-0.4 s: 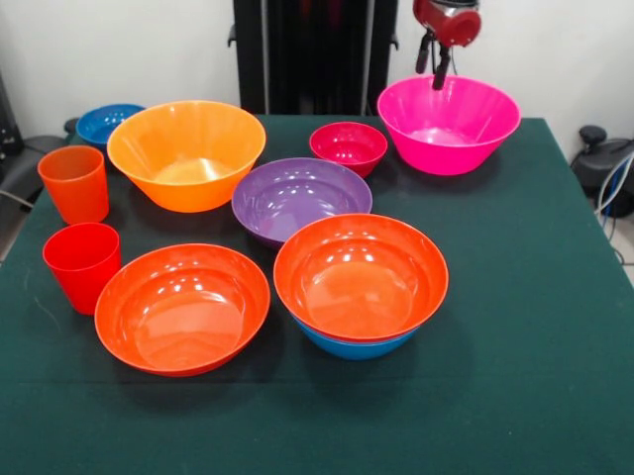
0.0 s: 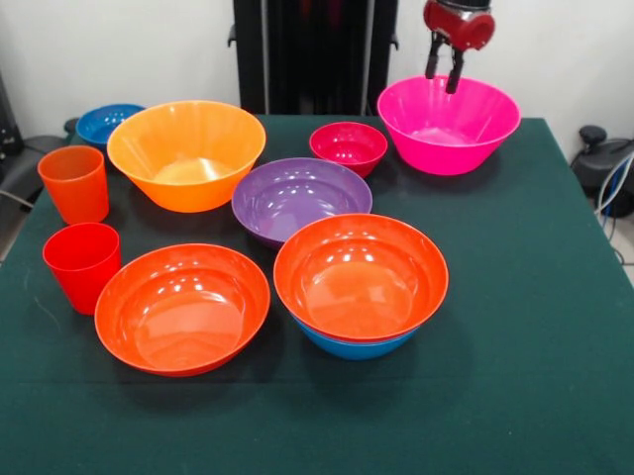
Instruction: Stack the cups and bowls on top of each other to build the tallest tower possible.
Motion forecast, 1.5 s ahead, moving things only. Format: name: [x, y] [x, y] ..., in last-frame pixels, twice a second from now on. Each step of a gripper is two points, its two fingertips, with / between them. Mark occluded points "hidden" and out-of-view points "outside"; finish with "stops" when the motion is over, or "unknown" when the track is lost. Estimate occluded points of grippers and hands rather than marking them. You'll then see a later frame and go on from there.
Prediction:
gripper: [448, 92]/[433, 80] [472, 98]/[455, 87] [486, 106]/[470, 95] [506, 130]/[490, 119]

